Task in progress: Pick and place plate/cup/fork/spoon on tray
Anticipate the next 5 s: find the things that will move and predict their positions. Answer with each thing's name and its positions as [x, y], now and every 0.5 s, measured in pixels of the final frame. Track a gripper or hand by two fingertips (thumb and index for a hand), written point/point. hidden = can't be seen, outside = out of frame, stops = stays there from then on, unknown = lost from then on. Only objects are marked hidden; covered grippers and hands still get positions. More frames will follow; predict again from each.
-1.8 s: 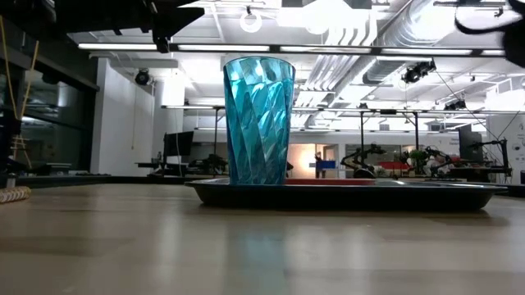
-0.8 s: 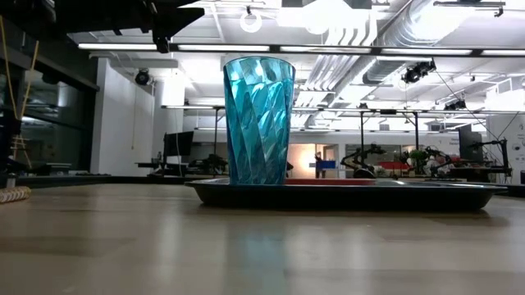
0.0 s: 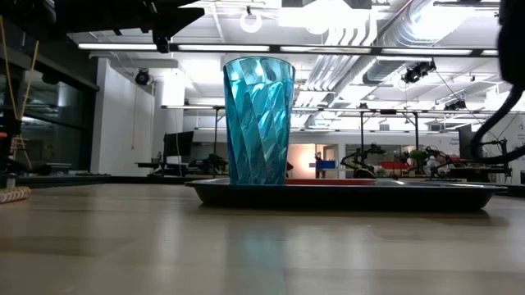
robot's right gripper: outside outside outside outside outside outside outside outside outside outside [379, 120]/[379, 120]

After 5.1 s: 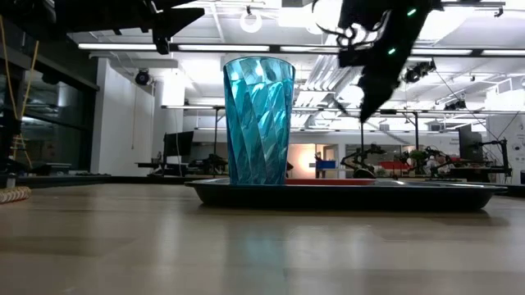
blue faceted cup: [258, 126] [258, 126] [258, 126] [258, 126] [258, 126] [258, 126] [251, 126] [245, 126] [242, 125] [241, 125] [236, 124]
spoon with orange handle: [354, 116] [308, 132] [301, 166] [306, 159] [313, 141] [349, 113] [317, 166] [306, 173] [301, 176] [300, 177] hidden
hand on the left: outside outside outside outside outside outside outside outside outside [39, 162]/[42, 166] [72, 158]/[75, 162]
hand on the right: outside outside outside outside outside outside outside outside outside [70, 151]/[72, 153] [91, 151]/[93, 154]
robot's right gripper: [362, 121]/[362, 121] [313, 139]/[313, 139] [303, 173]/[303, 173] [301, 176]/[301, 176] [321, 147]/[321, 147] [364, 118]/[364, 118] [336, 171]/[336, 171] [324, 181]/[324, 181] [319, 183]/[319, 183] [317, 183]/[317, 183] [315, 195]/[315, 194]

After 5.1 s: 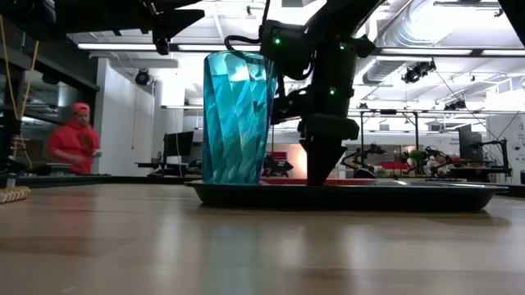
hand on the left: [80, 157]/[83, 161] [114, 147]/[116, 151] [104, 145]/[106, 149] [94, 143]/[95, 147] outside outside outside outside outside outside outside
hand on the right: [97, 151]/[98, 154] [120, 146]/[117, 150] [111, 143]/[109, 148] [103, 139]/[100, 146] outside outside outside outside outside outside outside
robot's left gripper: [205, 13]/outside [205, 13]/outside [205, 15]/[203, 1] [206, 21]/[204, 7] [207, 6]/outside outside outside outside outside outside outside
robot's right gripper: [316, 196]/[315, 194] [316, 187]/[315, 184] [331, 153]/[329, 152] [373, 113]/[371, 113] [333, 19]/[335, 26] [327, 25]/[330, 31] [327, 34]/[329, 40] [328, 38]/[329, 43] stops

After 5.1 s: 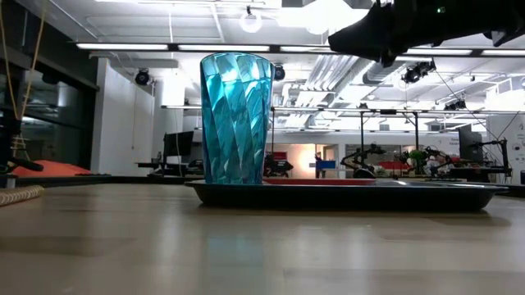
fork with orange handle: hidden hidden [241, 26] [258, 48] [266, 57] [266, 57] [265, 58] [277, 61] [283, 65] stops
hand on the left: outside outside outside [53, 156]/[50, 162] outside outside [96, 168]/[91, 172] [94, 170]/[88, 173] [107, 172]/[105, 175] [128, 172]/[126, 176] [162, 173]/[160, 178]
hand on the right: outside outside outside [94, 125]/[91, 132] [87, 135]/[83, 140] [87, 150]/[83, 155] [127, 161]/[126, 168] [137, 165]/[136, 171] [155, 168]/[154, 173] [175, 163]/[174, 169] outside
robot's left gripper: outside outside [239, 28]/[239, 28] [256, 60]/[256, 61] [263, 56]/[263, 56] [263, 57]/[263, 57] [259, 59]/[259, 59] [273, 62]/[273, 62] [280, 67]/[280, 67] stops
robot's right gripper: [328, 41]/[329, 47] [328, 37]/[328, 44] [328, 35]/[328, 42] [329, 43]/[333, 50] [322, 42]/[325, 51] [322, 38]/[325, 47] [323, 33]/[326, 43] [322, 34]/[325, 44] [322, 40]/[326, 50] [323, 50]/[324, 50] [324, 51]/[324, 51]

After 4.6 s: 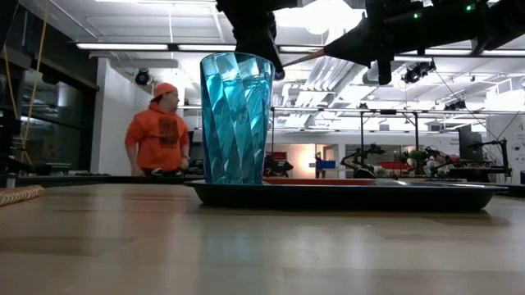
fork with orange handle: [283, 66] [284, 67] [285, 71] [295, 80] [310, 94] [325, 109] [341, 123] [335, 145] [331, 156] [330, 164] [334, 174]
hand on the left: [141, 172]/[139, 176] [167, 174]/[166, 178] outside outside outside outside outside outside outside outside [291, 178]/[290, 182]
robot's left gripper: [280, 67]/[280, 67] [281, 68]/[281, 69] [281, 62]/[281, 69] [269, 16]/[270, 26] outside outside outside stops
robot's right gripper: [324, 50]/[324, 50] [324, 51]/[324, 51] [325, 53]/[325, 53] [328, 63]/[328, 63] [352, 61]/[352, 61] [362, 74]/[362, 74] [400, 87]/[400, 87] [390, 122]/[390, 122] [385, 120]/[385, 120] [382, 140]/[382, 140] [390, 161]/[390, 161]

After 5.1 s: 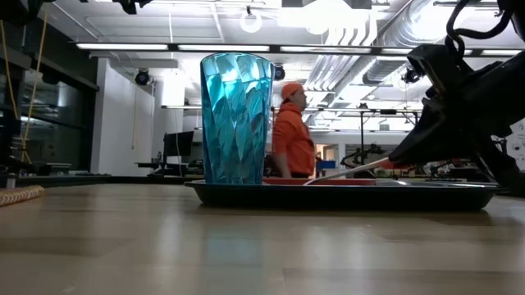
hand on the left: [291, 178]/[290, 182] [310, 177]/[308, 181] [328, 176]/[327, 181] [340, 175]/[338, 180] stops
robot's right gripper: [394, 166]/[394, 166] [400, 184]/[409, 193] [392, 190]/[404, 200] [386, 187]/[397, 196] [374, 162]/[382, 170] [419, 170]/[418, 171] [421, 185]/[421, 185] [420, 194]/[420, 194] [418, 193]/[418, 193] [419, 202]/[419, 202] [407, 197]/[407, 197]

